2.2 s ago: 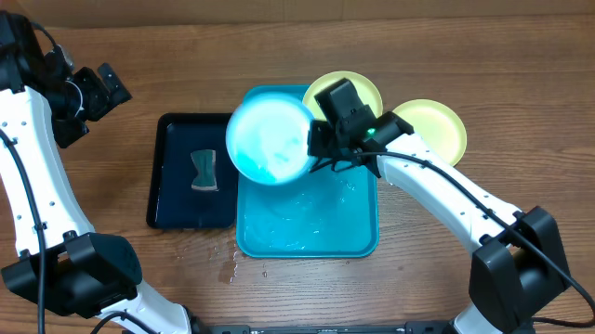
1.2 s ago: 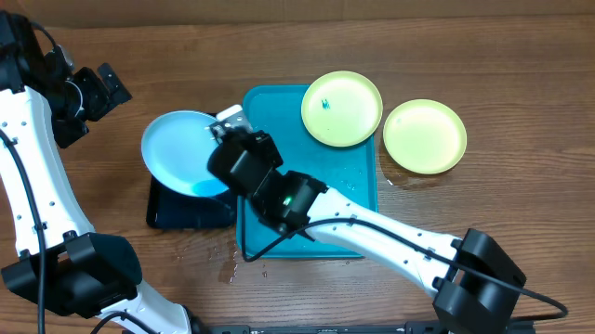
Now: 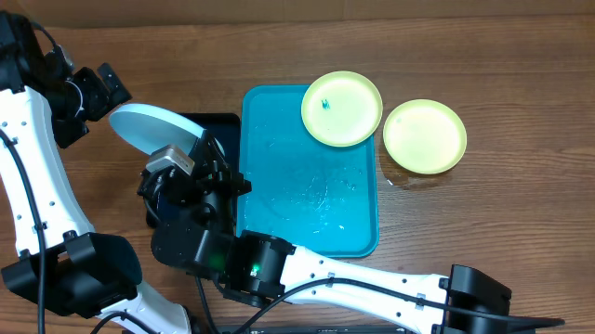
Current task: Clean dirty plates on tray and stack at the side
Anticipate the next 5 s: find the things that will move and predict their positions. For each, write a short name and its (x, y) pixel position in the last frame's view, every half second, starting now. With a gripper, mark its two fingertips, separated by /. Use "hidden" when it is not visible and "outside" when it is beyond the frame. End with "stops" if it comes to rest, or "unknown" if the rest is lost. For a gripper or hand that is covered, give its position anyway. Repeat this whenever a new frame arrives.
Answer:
light blue plate: (166, 135) (163, 135) (156, 137) (156, 150) (173, 169) (232, 119) (332, 108) (391, 107) (416, 115) (425, 124) (424, 134)
robot's right gripper: (209, 127)/(209, 127) (207, 128)/(207, 128) (207, 127)/(207, 127) (203, 134)/(204, 133) (205, 165)/(205, 164) (287, 125)/(287, 125) (381, 119)/(381, 119) (440, 130)/(440, 130) (460, 141)/(460, 141) (466, 146)/(467, 148) (456, 139)/(476, 161)

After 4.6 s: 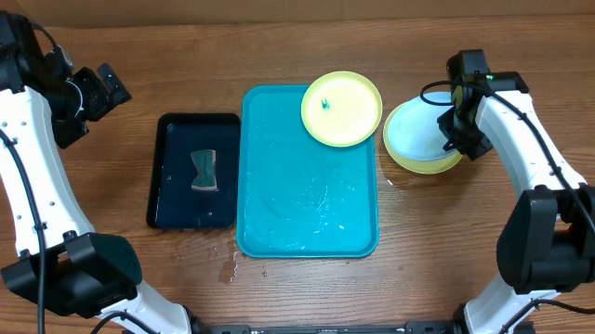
yellow plate: (341, 109) (341, 109) (341, 109) (341, 109) (341, 109) (333, 125) (322, 146) (311, 167) (308, 172) stops
robot's left gripper: (89, 128)/(129, 96) (89, 128)/(129, 96) (89, 128)/(129, 96) (89, 128)/(129, 96) (89, 128)/(129, 96) (89, 128)/(129, 96) (89, 128)/(129, 96) (89, 128)/(129, 96) (89, 128)/(129, 96) (89, 128)/(129, 96) (122, 117)/(140, 95)
robot's right gripper: (465, 146)/(467, 148) (449, 139)/(477, 167) (408, 142)/(434, 159) (397, 111)/(417, 120) (383, 95)/(402, 98) (378, 109)/(392, 111) (376, 127)/(376, 127) (348, 181)/(356, 183) (348, 183)/(351, 184) (342, 180)/(362, 184) (342, 179)/(361, 183)

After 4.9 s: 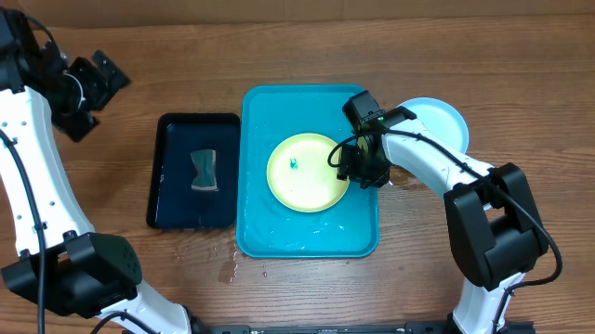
yellow plate: (308, 173) (308, 173) (308, 173) (308, 173) (308, 173) (308, 173) (303, 170) (291, 173) (284, 173) (283, 173) (283, 184)
green sponge: (205, 170) (205, 170) (205, 170) (205, 170) (200, 160) (175, 109) (187, 124) (227, 141) (281, 150) (272, 148) (270, 150)
robot's left gripper: (104, 118)/(131, 83) (184, 134)/(208, 126) (194, 148)/(209, 147) (197, 164)/(210, 163) (200, 171)/(209, 170) (178, 118)/(178, 117) (183, 126)/(184, 126) (236, 134)/(237, 134) (281, 148)/(281, 148) (273, 146)/(273, 146) (271, 148)/(272, 148)
robot's right gripper: (342, 179)/(362, 183) (342, 178)/(361, 181) (341, 178)/(361, 181) (341, 177)/(361, 181) (341, 177)/(361, 181) (339, 177)/(363, 182) (345, 178)/(345, 178) (330, 178)/(332, 178) (320, 182)/(330, 183) (315, 193)/(323, 193) (326, 184)/(333, 184)

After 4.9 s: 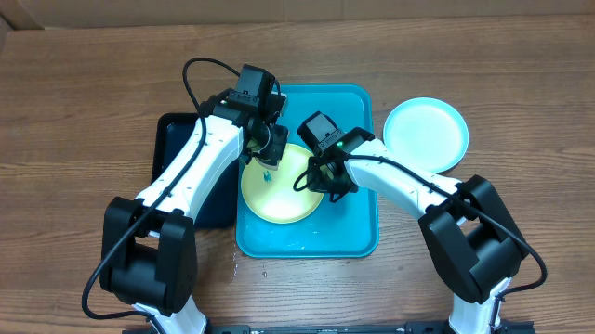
green sponge: (271, 148) (268, 159) (266, 174) (266, 181) (266, 182) (267, 183) (290, 175) (280, 157) (262, 180) (262, 177) (262, 175)
robot's left gripper: (272, 146)/(272, 146) (267, 161)/(267, 161) (263, 179)/(270, 179) (261, 177)/(272, 177) (264, 178)/(267, 178) (268, 181)/(268, 181) (296, 178)/(296, 178) (279, 153)/(280, 153) (264, 178)/(265, 178) (263, 174)/(264, 174) (263, 173)/(263, 173)

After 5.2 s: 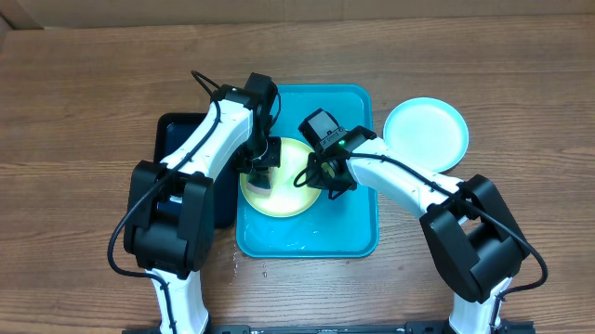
green sponge: (261, 174) (262, 179) (269, 180) (274, 167) (275, 167) (276, 180) (274, 165) (272, 165) (271, 166) (271, 157) (270, 167)
robot's left gripper: (263, 173)/(264, 173) (264, 170)/(264, 170) (269, 180)/(269, 180) (282, 144)/(282, 144) (271, 174)/(271, 174) (282, 177)/(282, 177) (289, 137)/(289, 137) (270, 172)/(270, 172) (297, 174)/(297, 174) (267, 155)/(267, 155) (272, 175)/(272, 175)

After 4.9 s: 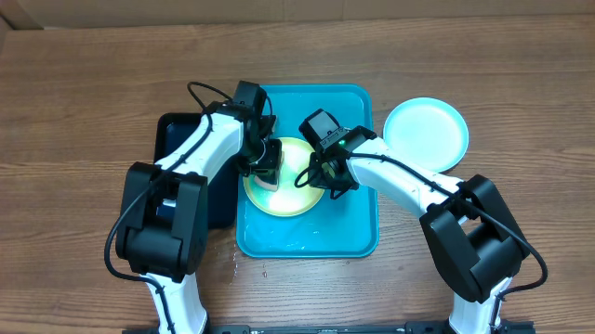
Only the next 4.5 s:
green sponge: (269, 172) (277, 147) (282, 161) (280, 181) (265, 167) (285, 160) (282, 183) (246, 162) (219, 156) (199, 166)
robot's left gripper: (272, 171)/(272, 171) (278, 161)/(278, 161) (292, 155)/(292, 155) (281, 190)/(281, 190) (269, 164)/(269, 164) (287, 160)/(287, 160) (289, 174)/(289, 174) (251, 159)/(252, 159) (189, 146)/(190, 146) (189, 165)/(189, 165)

